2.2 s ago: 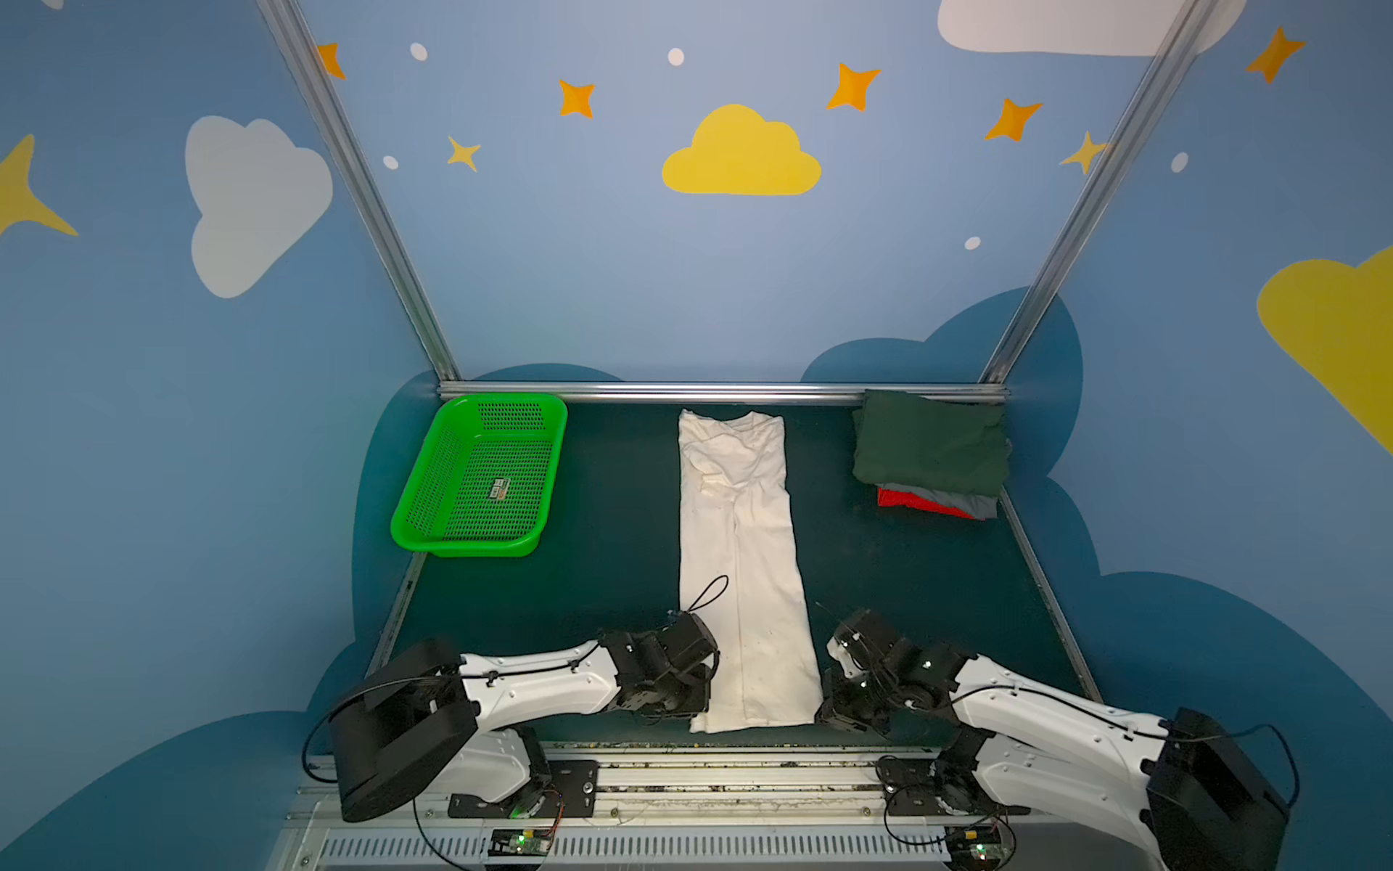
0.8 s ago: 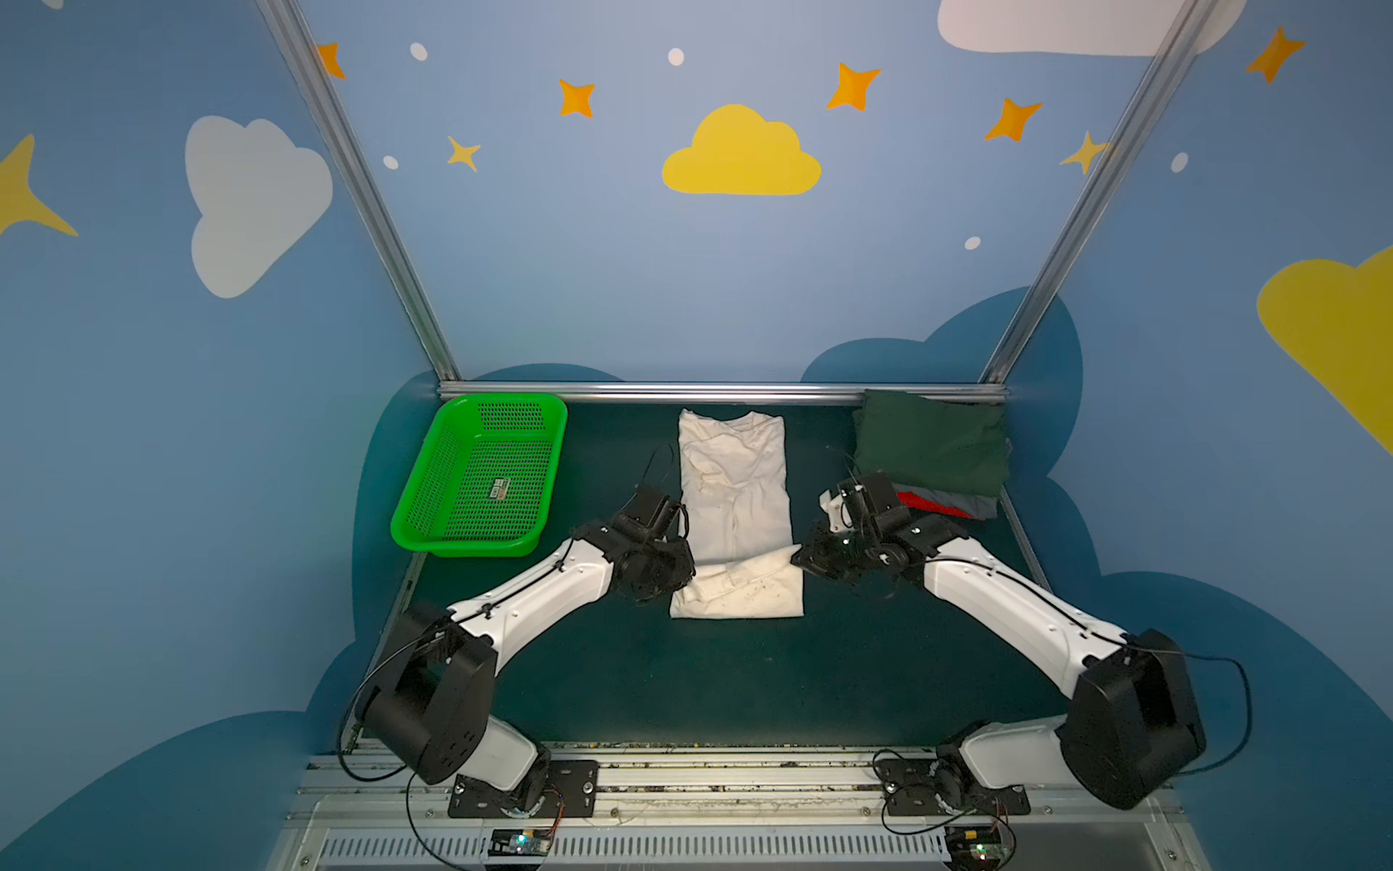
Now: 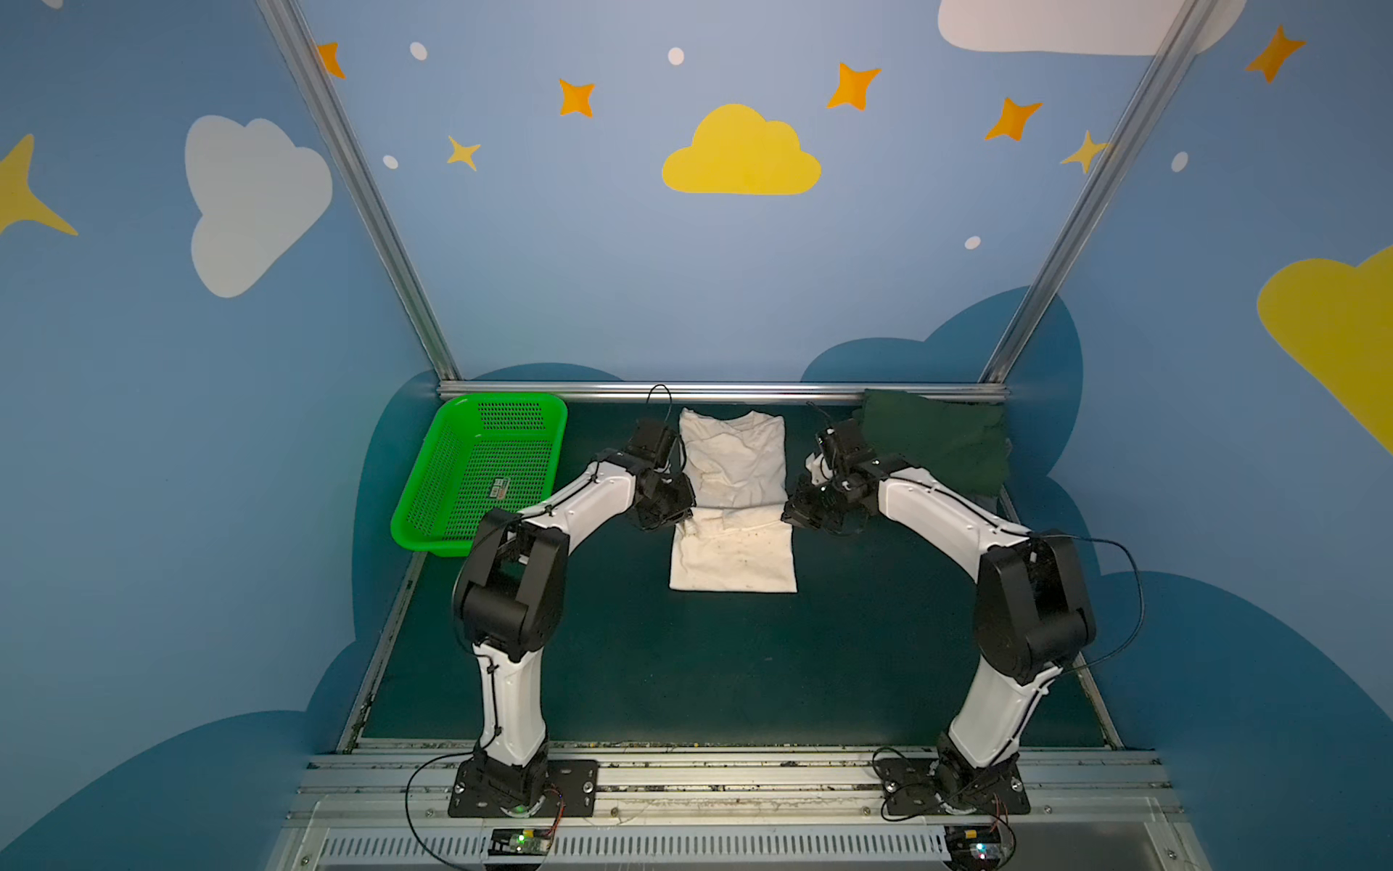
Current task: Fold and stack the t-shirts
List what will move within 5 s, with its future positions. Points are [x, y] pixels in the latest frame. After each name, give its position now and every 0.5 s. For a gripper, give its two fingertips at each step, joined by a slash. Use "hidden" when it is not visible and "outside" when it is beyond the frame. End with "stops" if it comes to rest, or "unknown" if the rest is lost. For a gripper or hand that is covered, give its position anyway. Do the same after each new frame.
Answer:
robot's left gripper: [688, 513]/[688, 513] [673, 505]/[698, 493] [652, 514]/[692, 496] [722, 538]/[749, 532] [722, 504]/[748, 502] [702, 429]/[741, 426] [655, 474]/[703, 466] [631, 569]/[678, 553] [649, 573]/[692, 556] [659, 567]/[700, 550] [661, 564]/[702, 550]
robot's right gripper: [781, 518]/[781, 519] [779, 508]/[782, 510] [776, 506]/[813, 521] [797, 549]/[834, 571] [777, 569]/[804, 581] [767, 575]/[803, 588] [769, 573]/[814, 587] [755, 510]/[788, 519] [746, 502]/[775, 513] [752, 474]/[776, 491] [746, 462]/[768, 481]

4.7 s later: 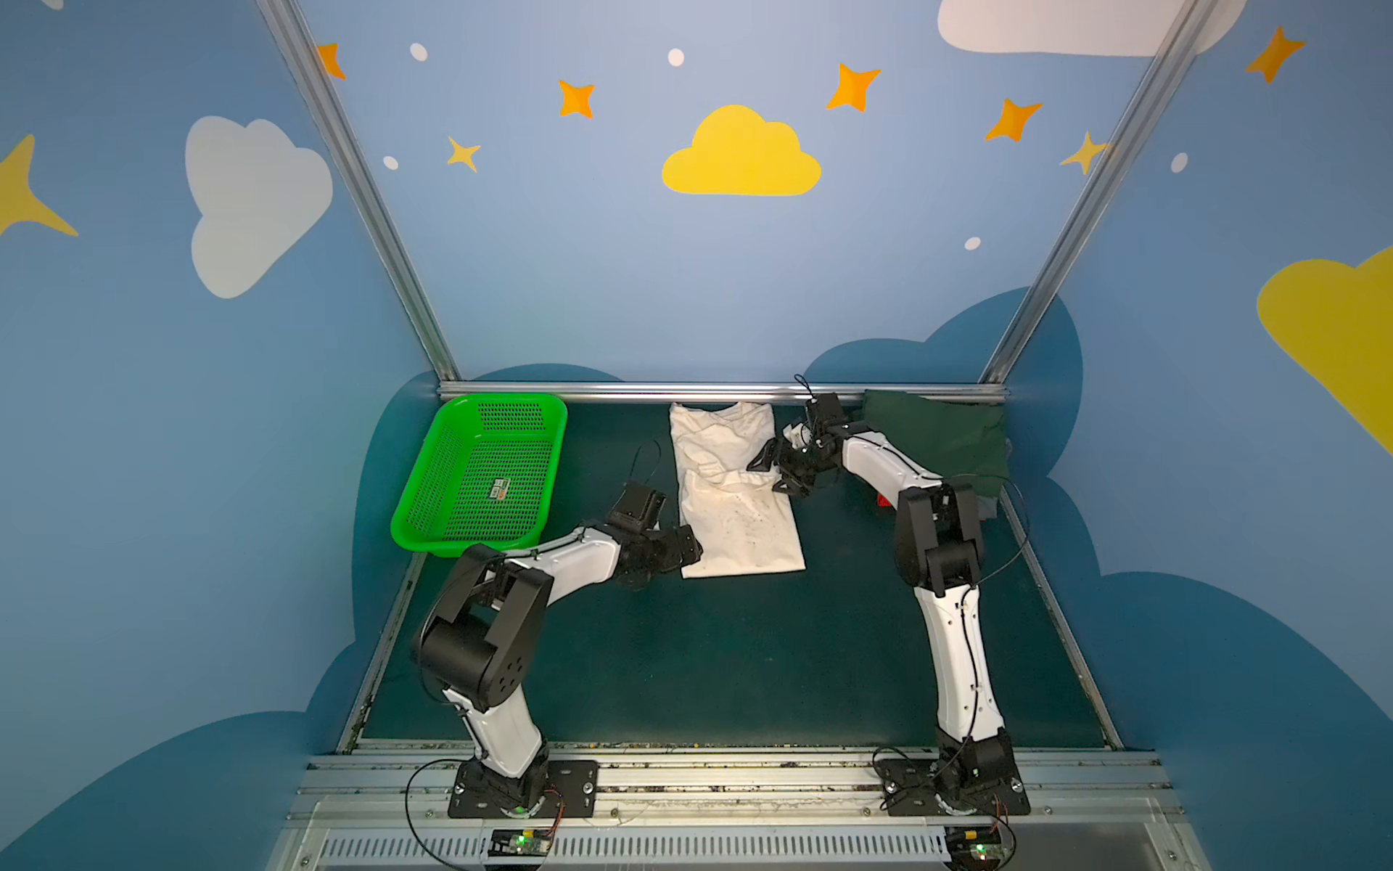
robot's left gripper: [659, 566]/[700, 551] [662, 564]/[702, 550] [664, 563]/[703, 549] [668, 563]/[705, 549] [679, 569]/[713, 553] [674, 586]/[715, 567] [665, 587]/[706, 564] [673, 592]/[708, 567] [678, 583]/[706, 563] [686, 570]/[706, 554] [692, 563]/[701, 555]
robot's right gripper: [750, 471]/[773, 489] [743, 449]/[764, 468] [754, 451]/[785, 471] [815, 457]/[850, 481] [820, 545]/[856, 571] [811, 554]/[846, 578] [802, 574]/[829, 592] [785, 568]/[807, 584] [783, 563]/[803, 577] [787, 558]/[805, 571] [795, 562]/[803, 567]

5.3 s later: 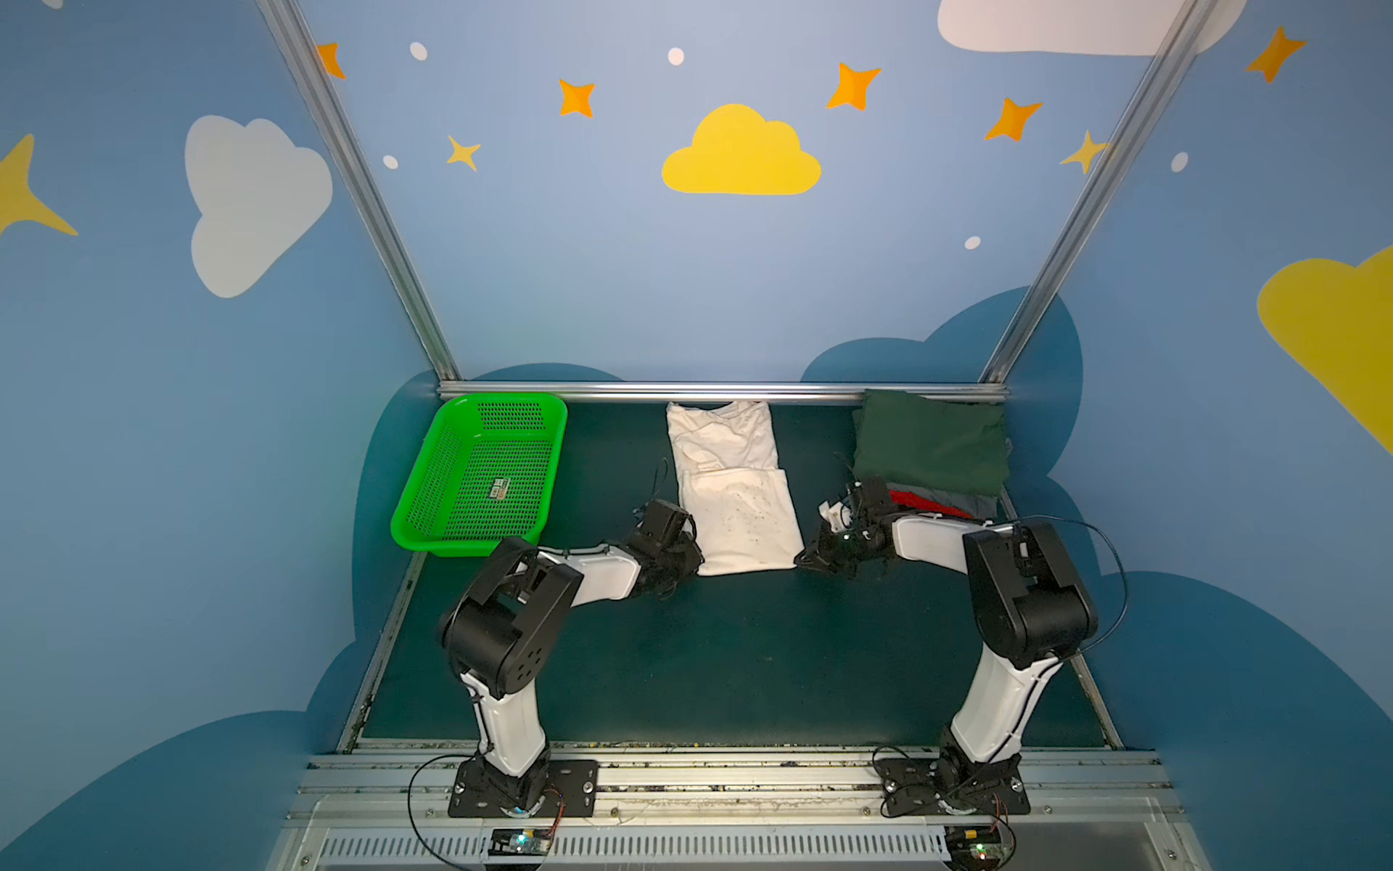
white t-shirt: [731, 490] [732, 492] [735, 499] [736, 505] [734, 509] [734, 519] [735, 535] [729, 546] stops
robot's left gripper: [697, 561]/[697, 561] [695, 565]/[695, 565] [690, 564]/[690, 564] [683, 557]/[683, 556] [677, 562]/[677, 562] [677, 568]/[677, 568] [676, 586]/[676, 586] [666, 576]/[666, 576] [656, 538]/[657, 538] [659, 504]/[659, 504] [669, 488]/[669, 488]
robot's right gripper: [800, 563]/[800, 563] [805, 570]/[805, 570] [803, 581]/[803, 581] [803, 572]/[803, 572] [801, 567]/[801, 567] [804, 575]/[804, 575] [803, 596]/[803, 596] [802, 583]/[802, 583] [791, 546]/[791, 546] [785, 520]/[785, 520] [785, 513]/[785, 513]

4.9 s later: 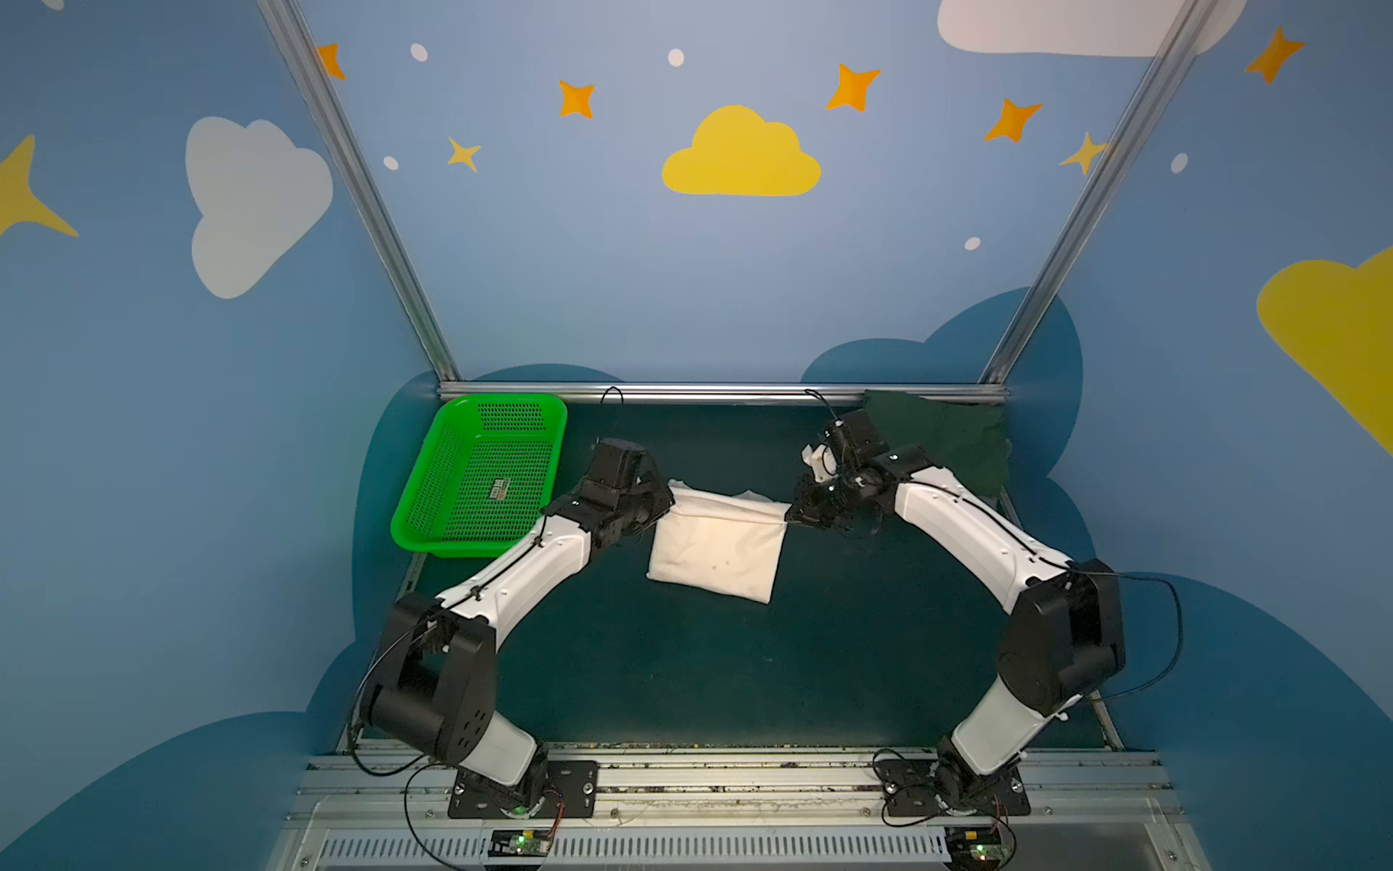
white t-shirt: [720, 542] [718, 540] [718, 536] [718, 536] [718, 536] [717, 536] [734, 524] [789, 484] [858, 433] [911, 424] [921, 425]
robot's left gripper: [667, 492]/[667, 492] [654, 484]/[676, 466] [639, 498]/[673, 475] [654, 528]/[676, 512] [673, 524]/[674, 524] [674, 524]/[675, 523] [659, 529]/[694, 509] [642, 537]/[682, 516] [637, 543]/[678, 522] [631, 549]/[672, 527] [551, 539]/[602, 519]
robot's right gripper: [784, 515]/[784, 515] [774, 496]/[799, 506] [777, 520]/[812, 535] [762, 517]/[795, 530] [753, 512]/[786, 524] [761, 519]/[763, 520] [772, 497]/[772, 498] [817, 444]/[818, 444] [873, 380]/[874, 380] [982, 390]/[1007, 406] [918, 476]/[968, 496]

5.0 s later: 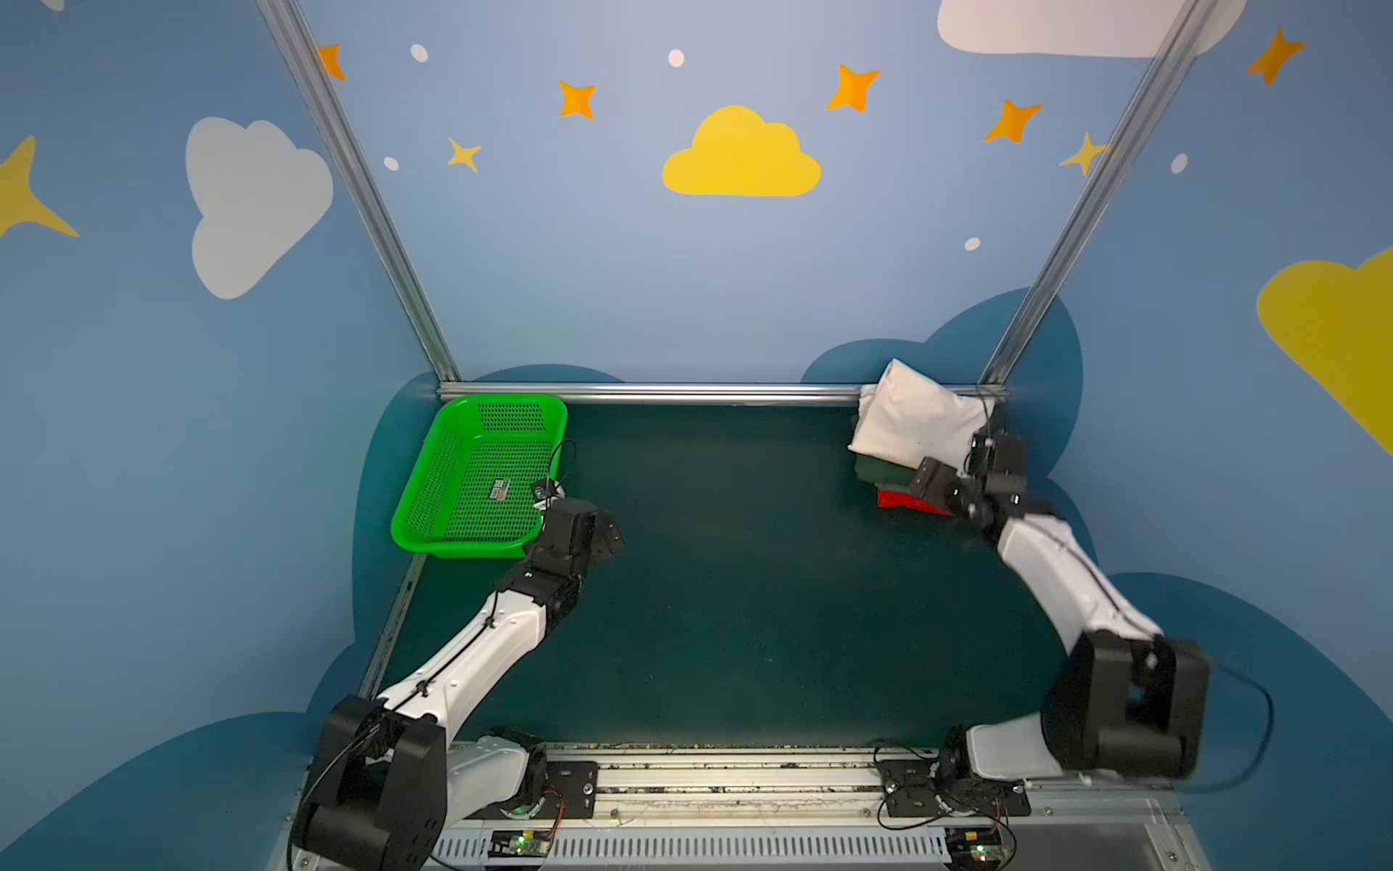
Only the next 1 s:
robot's left gripper: [551, 539]/[602, 519] [505, 554]/[558, 537] [514, 544]/[564, 530]
robot's right gripper: [918, 475]/[968, 496] [916, 544]/[970, 558] [893, 529]/[945, 534]

